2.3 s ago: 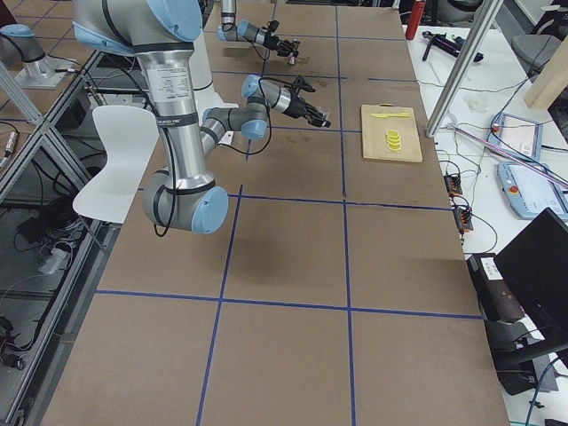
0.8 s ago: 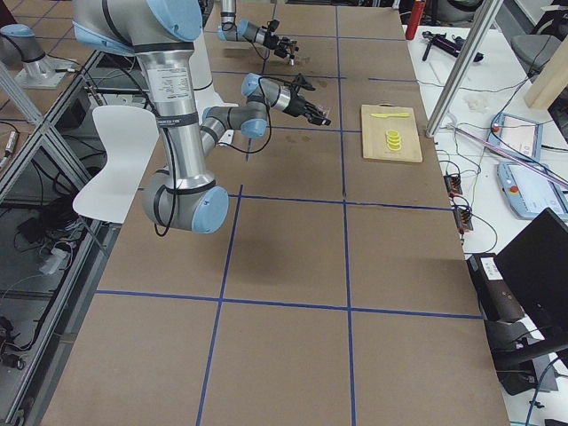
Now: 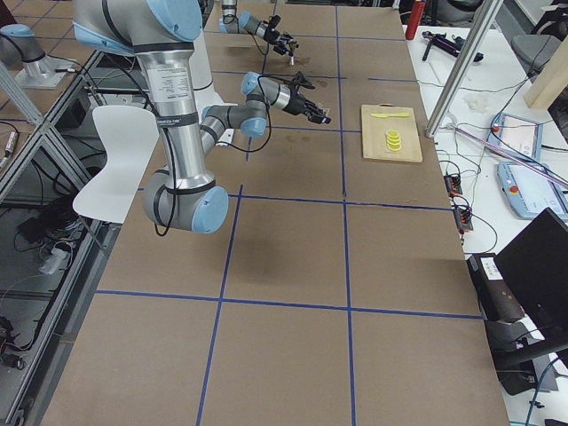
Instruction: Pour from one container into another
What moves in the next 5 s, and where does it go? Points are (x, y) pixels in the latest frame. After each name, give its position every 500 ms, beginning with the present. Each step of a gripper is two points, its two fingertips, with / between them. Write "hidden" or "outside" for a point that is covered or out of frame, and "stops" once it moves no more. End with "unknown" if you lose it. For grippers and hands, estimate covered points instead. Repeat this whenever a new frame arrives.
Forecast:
small clear glass cup: (324, 113) (324, 113) (324, 113) (324, 113) (324, 113) (323, 113) (322, 117) (320, 125) (318, 132) (315, 162) (309, 180)
robot's left gripper: (295, 53)/(290, 61) (294, 56)/(288, 63) (292, 49)/(285, 56) (287, 51)/(279, 58) (283, 48)/(275, 54) (287, 36)/(279, 43) (316, 18)/(308, 29) (340, 5)/(336, 14) outside/(336, 2) stops
robot's right gripper: (326, 116)/(330, 122) (326, 115)/(330, 122) (326, 116)/(330, 122) (326, 116)/(330, 122) (325, 116)/(329, 122) (324, 116)/(329, 122) (324, 116)/(328, 123) (323, 116)/(328, 123) (322, 132)/(325, 140) (319, 163)/(321, 172) (318, 189)/(318, 200)

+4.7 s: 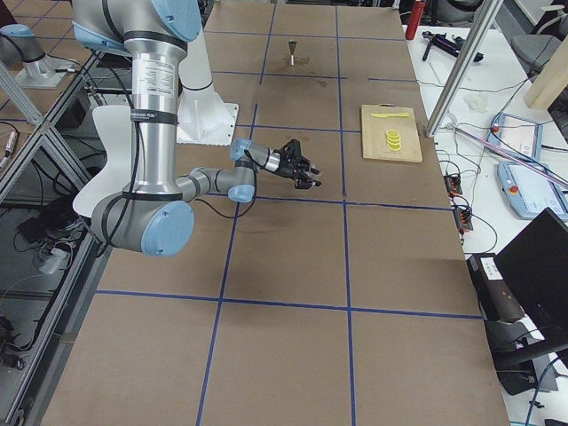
small clear glass cup: (314, 174) (306, 184) (299, 192) (297, 196) stops
robot's left gripper: outside outside/(332, 1) outside/(331, 4) outside/(330, 5) outside/(330, 5) outside/(330, 5) outside/(330, 5) outside/(330, 5) (332, 0)/(329, 6) (330, 3)/(328, 9) (327, 3)/(326, 10)
robot's right gripper: (320, 173)/(321, 183) (315, 189)/(315, 200) (306, 192)/(306, 202) (304, 196)/(305, 206) (304, 197)/(304, 206) (301, 191)/(302, 209) (296, 185)/(298, 203) (280, 183)/(284, 203) (279, 194)/(283, 216) (307, 224)/(314, 250) (333, 228)/(343, 257)

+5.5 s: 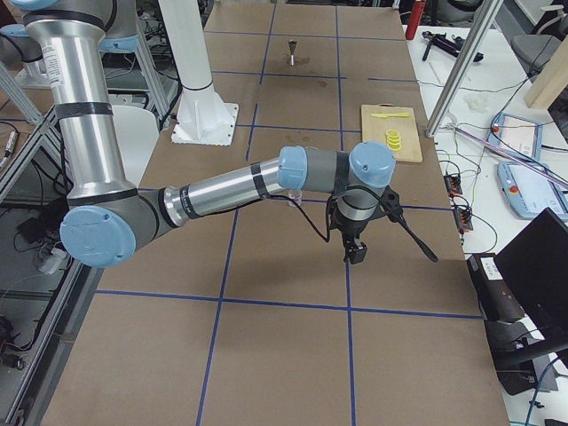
robot's right gripper: (334, 230)/(347, 259) (321, 245)/(332, 275) (312, 254)/(321, 284) (308, 257)/(316, 288) (307, 258)/(316, 289) (308, 259)/(316, 290) (305, 264)/(312, 295) (303, 262)/(310, 292) (301, 255)/(306, 285) (301, 254)/(306, 284) (304, 251)/(310, 281)

